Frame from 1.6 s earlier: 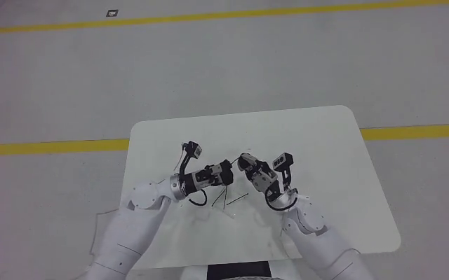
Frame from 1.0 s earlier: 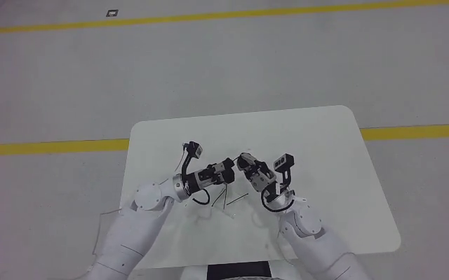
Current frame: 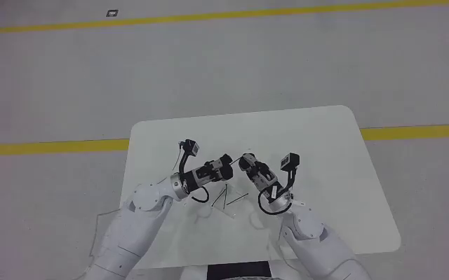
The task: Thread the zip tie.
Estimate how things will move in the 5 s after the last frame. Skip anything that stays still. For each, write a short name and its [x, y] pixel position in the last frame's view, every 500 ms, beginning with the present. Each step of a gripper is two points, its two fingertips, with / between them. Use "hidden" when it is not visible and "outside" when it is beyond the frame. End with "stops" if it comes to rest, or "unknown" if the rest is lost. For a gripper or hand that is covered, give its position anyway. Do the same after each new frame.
robot's right gripper: [243, 154]/[243, 154] [243, 156]/[242, 156] [242, 157]/[242, 158] [240, 157]/[240, 158] [237, 159]/[237, 159] [236, 160]/[236, 160] [235, 161]/[234, 161] [234, 161]/[234, 161] [236, 159]/[236, 160] [238, 159]/[238, 159] [240, 158]/[240, 159]

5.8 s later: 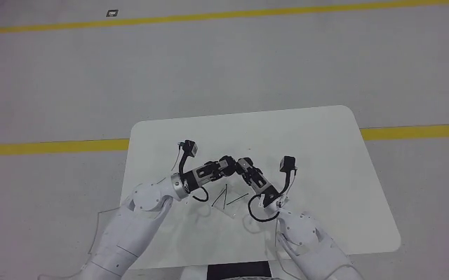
black zip tie: [231, 164] [231, 164] [228, 166] [219, 175] [207, 185] [206, 189] stops
robot's left gripper: [233, 163]/[234, 160] [234, 161]/[234, 161] [228, 165]/[228, 165] [224, 165]/[224, 165] [207, 183]/[207, 183] [207, 185]/[207, 184] [207, 188]/[207, 188] stops
robot's right gripper: [239, 159]/[239, 159] [239, 158]/[239, 159] [248, 155]/[241, 168] [249, 155]/[241, 170] [232, 177]/[228, 190] [230, 188]/[222, 203] [229, 178]/[223, 196] [222, 178]/[217, 192] [218, 183]/[216, 191] [214, 187]/[213, 191] [214, 188]/[214, 189]

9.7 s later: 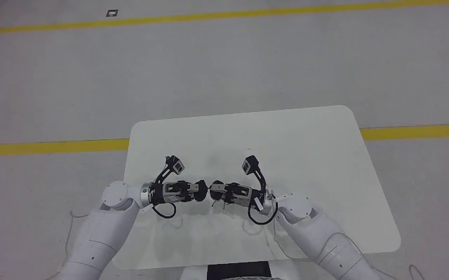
black zip tie: [204, 188] [203, 188] [203, 188] [203, 188] [203, 188] [203, 189] [200, 188] [196, 188] [196, 189] stops
robot's right gripper: [210, 187]/[210, 187] [209, 188]/[209, 188] [209, 187]/[209, 188] [208, 187]/[208, 188] [208, 187]/[208, 188] [230, 172]/[225, 186] [236, 169]/[229, 187] stops

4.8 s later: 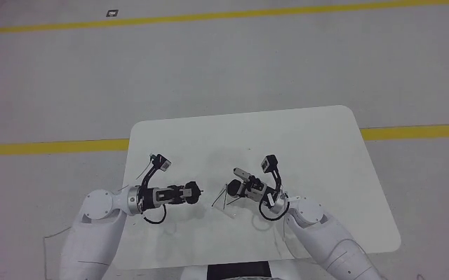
robot's right gripper: [236, 169]/[229, 187] [234, 169]/[229, 186] [220, 185]/[237, 193] [216, 189]/[238, 195] [210, 190]/[236, 195] [206, 197]/[233, 201] [206, 196]/[234, 199] [208, 196]/[230, 198] [215, 195]/[229, 196] [219, 195]/[229, 195] [221, 195]/[228, 195]

